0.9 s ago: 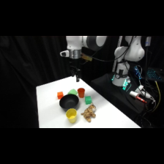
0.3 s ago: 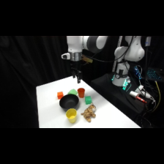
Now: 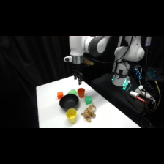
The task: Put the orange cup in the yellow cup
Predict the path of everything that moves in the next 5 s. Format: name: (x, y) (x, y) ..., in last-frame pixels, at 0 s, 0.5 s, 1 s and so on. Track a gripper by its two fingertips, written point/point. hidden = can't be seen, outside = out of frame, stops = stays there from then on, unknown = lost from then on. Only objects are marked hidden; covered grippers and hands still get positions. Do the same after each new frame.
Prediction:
orange cup: (81, 93) (81, 93) (81, 93) (81, 93) (81, 93) (81, 93) (79, 93) (78, 90) (76, 88) (73, 92) (69, 98)
green cube: (88, 100) (88, 100) (88, 100) (88, 100) (88, 100) (85, 100) (86, 102) stops
gripper: (75, 79)/(80, 84) (79, 82)/(83, 87) (81, 87)/(85, 92) (82, 90)/(86, 95) (82, 92)/(86, 97) (81, 94)/(82, 96) (80, 95)/(81, 95) (79, 91)/(80, 91) (78, 89)/(78, 89) (75, 93)/(76, 93) (72, 100)/(72, 101)

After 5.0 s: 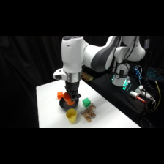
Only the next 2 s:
orange cup: (69, 98) (67, 104) (67, 108) (70, 112) (71, 114)
gripper: (72, 100)/(72, 101) (69, 106)/(69, 107) (70, 110)/(71, 111) (71, 113)/(73, 115) (70, 109)/(77, 117)

